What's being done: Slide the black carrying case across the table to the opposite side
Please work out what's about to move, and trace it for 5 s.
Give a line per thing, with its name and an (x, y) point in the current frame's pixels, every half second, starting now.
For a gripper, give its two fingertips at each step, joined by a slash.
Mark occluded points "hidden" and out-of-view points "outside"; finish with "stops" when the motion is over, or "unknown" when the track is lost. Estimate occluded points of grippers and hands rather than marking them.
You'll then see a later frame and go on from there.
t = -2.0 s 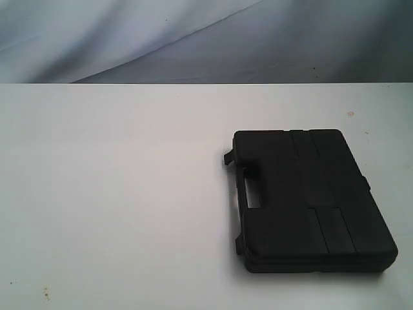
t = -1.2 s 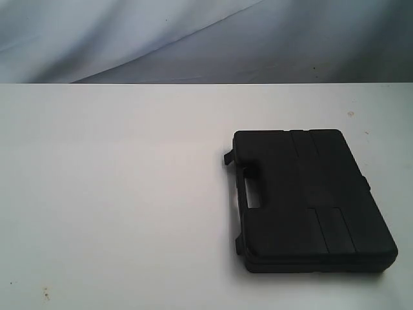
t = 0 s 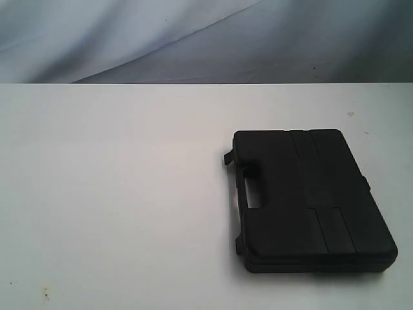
black carrying case: (306, 198) (306, 198) (306, 198) (306, 198) (306, 198) (306, 198) (306, 198) (306, 198) (306, 198) (306, 198) (286, 195)
robot's right gripper: outside (395, 173)/(395, 173) (294, 162)/(294, 162) (259, 173)/(259, 173) (246, 180)/(246, 180) (233, 184)/(250, 182) (232, 181)/(255, 179) (229, 194)/(251, 192) (228, 193)/(246, 192) (233, 193)/(244, 193) (220, 193)/(230, 193)

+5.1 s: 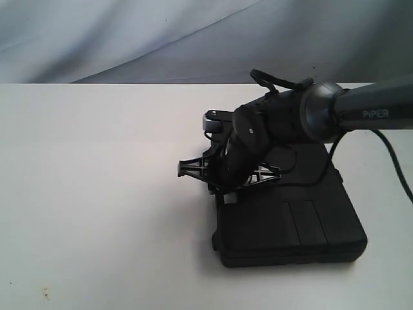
black carrying case: (279, 194) (244, 190) (220, 188) stops
robot's right gripper: (211, 191)/(221, 192) (174, 187)/(183, 188) (154, 184)/(163, 186) (154, 184)/(163, 186) (140, 178)/(163, 185) (135, 161)/(162, 169) (146, 143)/(175, 150) (216, 146)/(235, 153) (284, 147)/(293, 150) (346, 152)/(346, 152) outside

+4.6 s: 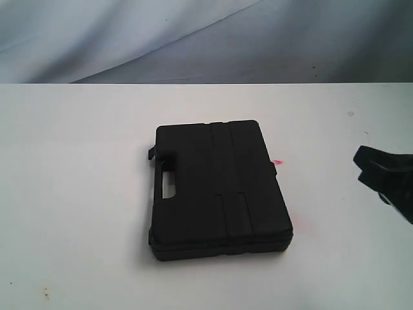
robot's right gripper: (359, 153)/(360, 153) outside outside outside outside outside stops

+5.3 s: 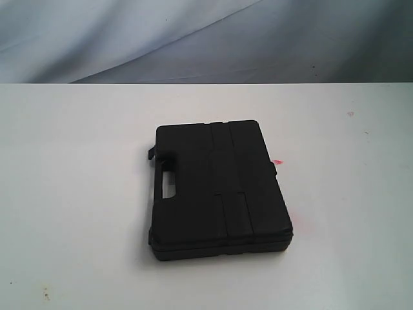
robot's left gripper: outside outside outside outside outside (20, 107)/(20, 107) (71, 97)/(71, 97) (140, 146)/(140, 146) (148, 170)/(148, 170) (157, 166)/(157, 166) (141, 169)/(161, 168)

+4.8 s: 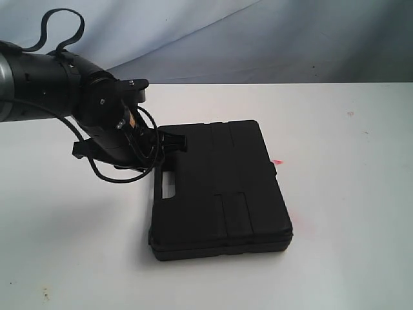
black carrying case: (218, 189) (218, 189) (218, 189) (218, 189) (210, 188) (191, 185) (171, 182) (151, 179) (130, 176) (118, 174) (115, 174)
robot's left gripper: (149, 168)/(153, 168) (145, 163)/(168, 162) (151, 182)/(173, 181) (156, 185)/(174, 184) (160, 184)/(169, 183) (138, 179)/(147, 178) (117, 175)/(126, 175) (99, 173)/(108, 172) (73, 170)/(82, 169) (69, 169)/(78, 169) (67, 169)/(76, 169)

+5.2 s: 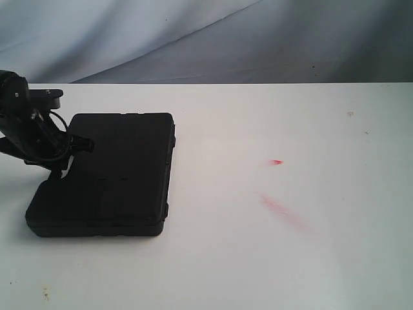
robot's left gripper: (60, 168)/(68, 168) (58, 169)/(69, 168) (51, 167)/(68, 167) (41, 165)/(70, 164) (42, 144)/(43, 144) outside/(0, 119) outside outside outside outside outside

